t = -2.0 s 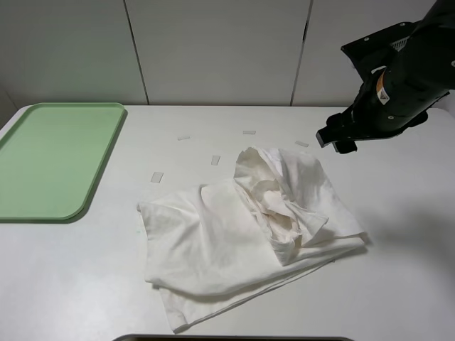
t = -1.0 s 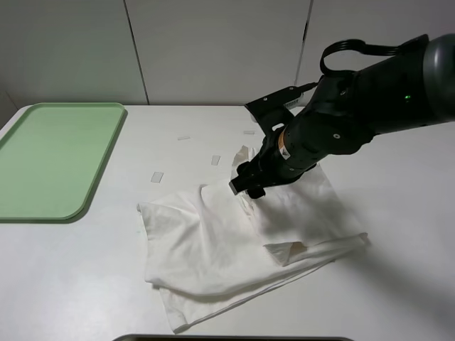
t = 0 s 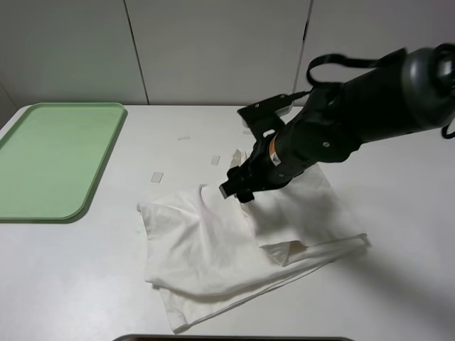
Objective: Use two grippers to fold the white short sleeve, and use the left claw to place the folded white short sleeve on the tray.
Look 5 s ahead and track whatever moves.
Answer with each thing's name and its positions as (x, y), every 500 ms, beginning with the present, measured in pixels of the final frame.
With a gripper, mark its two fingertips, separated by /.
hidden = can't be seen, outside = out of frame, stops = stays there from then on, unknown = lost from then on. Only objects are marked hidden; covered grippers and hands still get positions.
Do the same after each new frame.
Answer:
right gripper: (242, 201)/(250, 200) (336, 142)/(346, 140) outside outside outside outside outside outside outside outside outside

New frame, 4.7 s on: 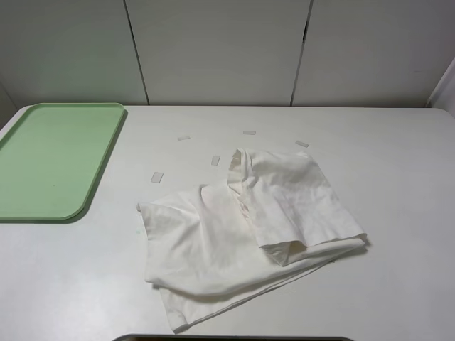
white short-sleeve shirt: (246, 234) (246, 234) (246, 234) (246, 234) (246, 234) (246, 234) (245, 233) (234, 228) (188, 221) (185, 220) (183, 219)
left gripper: outside (64, 179)/(12, 193) (132, 185)/(86, 204) (152, 215)/(109, 241) (159, 227)/(117, 253) (173, 236)/(138, 256) (174, 244)/(154, 255) (145, 241)/(141, 242) (88, 188)/(85, 190) (94, 182)/(91, 184) (103, 185)/(80, 179)

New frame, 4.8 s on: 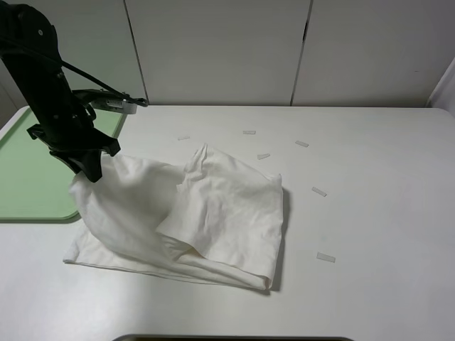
left gripper: (97, 178)/(94, 180) (110, 191)/(66, 177) (117, 232)/(68, 224) (116, 232)/(63, 228) (126, 231)/(75, 234) (127, 231)/(79, 241) (116, 225)/(67, 239) (104, 219)/(56, 237) (102, 217)/(59, 235) (107, 220)/(73, 232) (112, 222)/(86, 230)

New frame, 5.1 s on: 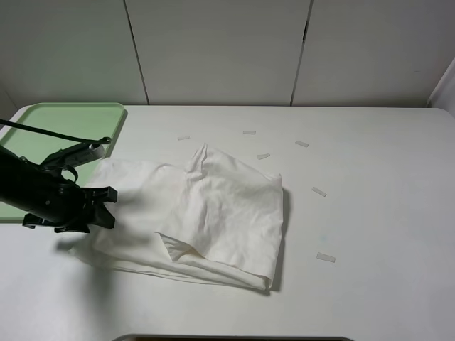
white short-sleeve shirt: (183, 220) (190, 222) (167, 219) (150, 217) (166, 212) (189, 220) (199, 217) (206, 210) (211, 205) stops
left gripper: (113, 223)/(90, 229) (119, 226)/(115, 228) (98, 205)/(95, 207) (90, 189)/(87, 192) (132, 204)/(128, 206) (166, 214)/(162, 216) (201, 212)/(194, 216) (235, 207)/(225, 216) (253, 198)/(241, 209) (221, 175)/(211, 182) (189, 151)/(180, 155)

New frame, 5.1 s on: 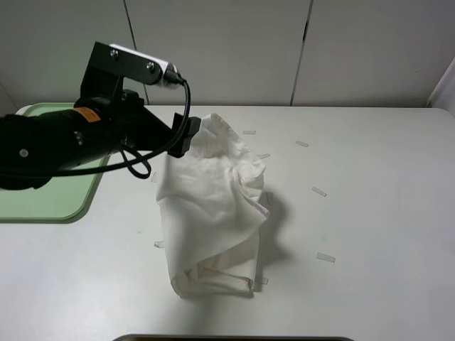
white short-sleeve shirt: (211, 205) (213, 205) (218, 210) (224, 219) (224, 225) (222, 229) stops
left gripper: (183, 147)/(176, 151) (200, 177)/(194, 180) (225, 189)/(220, 192) (251, 194)/(246, 197) (254, 207)/(249, 211) (240, 193)/(235, 196) (194, 145)/(187, 149) (168, 199)/(162, 201) (166, 227)/(154, 230) (190, 220)/(153, 232) (195, 224)/(188, 227)

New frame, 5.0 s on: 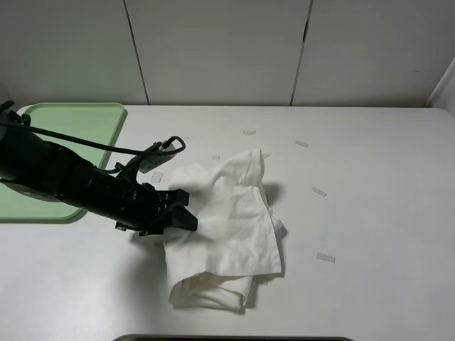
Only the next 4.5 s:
white short-sleeve shirt: (222, 229) (209, 229) (177, 215) (129, 188) (90, 164) (75, 157) (63, 156) (51, 154) (48, 155) (47, 155)
left gripper: (196, 224)/(189, 227) (184, 222)/(179, 224) (155, 205)/(151, 207) (112, 178)/(108, 180) (71, 159)/(67, 160) (56, 154)/(51, 156) (43, 154)/(38, 156) (31, 153)/(26, 155) (39, 149)/(12, 148) (47, 143)/(1, 140)

